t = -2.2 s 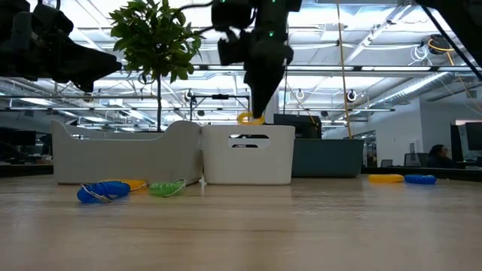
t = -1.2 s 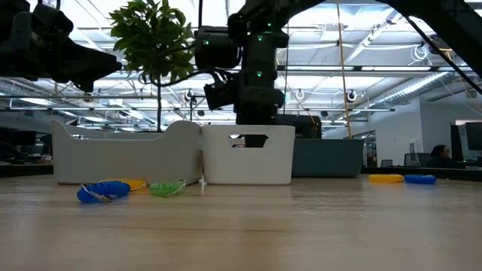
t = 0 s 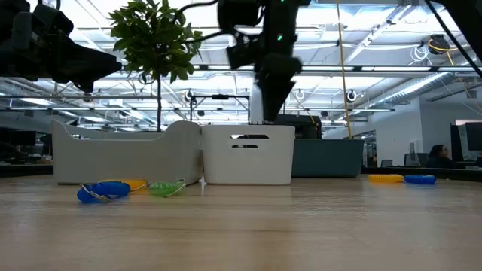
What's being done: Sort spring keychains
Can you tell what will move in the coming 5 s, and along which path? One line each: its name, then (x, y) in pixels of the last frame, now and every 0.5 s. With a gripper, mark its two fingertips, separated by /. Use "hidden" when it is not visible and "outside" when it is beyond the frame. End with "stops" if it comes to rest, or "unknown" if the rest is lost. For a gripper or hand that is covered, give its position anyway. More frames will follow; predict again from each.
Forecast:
yellow spring keychain: (386, 178) (386, 178) (386, 178) (386, 178) (387, 178) (385, 170) (383, 161) (376, 139) (368, 118) (344, 104) (296, 103)
robot's right gripper: (274, 120)/(272, 118) (311, 93)/(310, 93) (346, 110)/(352, 110) (366, 151)/(374, 149) (374, 176)/(383, 174) (379, 181)/(380, 181) (381, 158)/(381, 158) (392, 116)/(392, 116) (391, 100)/(391, 100) (351, 99)/(351, 99) (303, 99)/(303, 99)

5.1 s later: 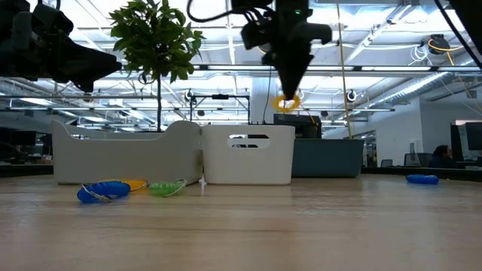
yellow spring keychain: (286, 103) (262, 124) (247, 148) hidden hidden hidden hidden hidden hidden hidden hidden
robot's right gripper: (293, 100)/(293, 100) (261, 114)/(261, 114) (252, 145)/(252, 145) (252, 166)/(250, 165) (253, 161)/(246, 157) (250, 114)/(246, 114) (293, 81)/(292, 85) (344, 48)/(345, 58) (458, 63)/(469, 71) outside outside

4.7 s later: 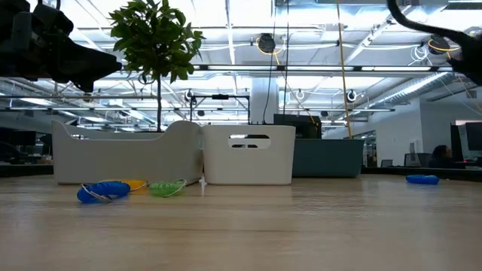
blue spring keychain: hidden hidden hidden hidden hidden hidden hidden (354, 154) (309, 122) (234, 69) (172, 9)
robot's left gripper: (122, 64)/(116, 59) (122, 64)/(116, 59) (122, 64)/(116, 59) (122, 64)/(116, 59) (122, 64)/(116, 59) (122, 64)/(116, 59) (122, 64)/(116, 59) (122, 64)/(116, 59) (122, 64)/(116, 59) (122, 61)/(116, 55) (119, 55)/(111, 47)
robot's right gripper: outside outside outside outside outside outside (480, 140)/(480, 140) (365, 145)/(365, 145) (353, 140)/(353, 140) (246, 67)/(246, 67) outside

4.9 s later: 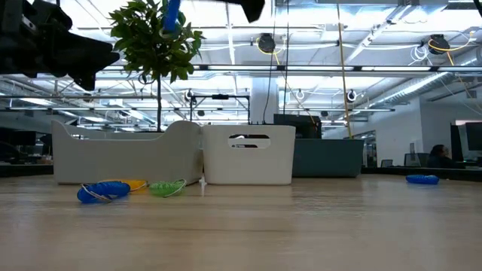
blue spring keychain: (172, 9) hidden hidden hidden hidden hidden hidden (128, 20) (114, 74) (113, 122) hidden
robot's left gripper: (119, 55)/(112, 47) (108, 35)/(84, 11) outside outside outside outside outside (140, 23)/(139, 22) (124, 76)/(123, 75) (122, 130)/(121, 130) (124, 164)/(123, 165)

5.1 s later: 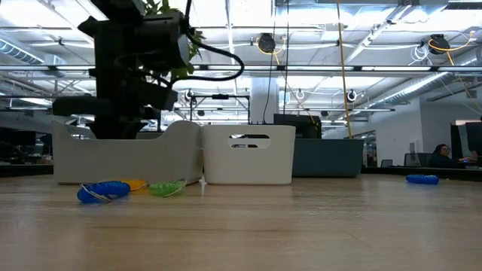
robot's left gripper: (123, 168)/(122, 168) (132, 166)/(120, 170) (139, 137)/(122, 138) (170, 65)/(155, 53) (148, 19)/outside (131, 28)/(114, 7) (129, 29)/(112, 5) (128, 30)/(111, 4) (124, 28)/outside (119, 26)/outside (119, 27)/outside
robot's right gripper: outside outside outside outside outside (337, 11)/(330, 33) (349, 44)/(351, 59) (392, 102)/(400, 106) (405, 130)/(412, 132) (408, 149)/(416, 148) (414, 181)/(423, 180)

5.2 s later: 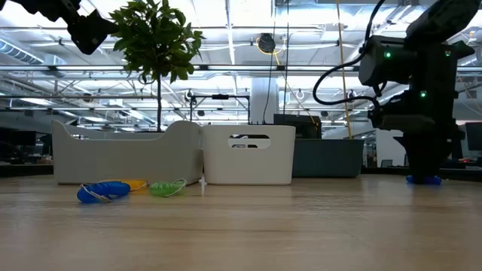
blue spring keychain: (424, 180) (417, 179) (335, 125) hidden hidden hidden hidden hidden hidden hidden hidden
robot's left gripper: (119, 27)/outside (116, 27)/outside (118, 30)/outside (118, 30)/outside (125, 25)/outside (131, 9)/outside outside outside outside outside outside
robot's right gripper: (419, 184)/(426, 183) (416, 179)/(416, 179) (336, 127)/(336, 127) (285, 67)/(285, 67) (259, 16)/(259, 16) outside outside outside outside outside outside

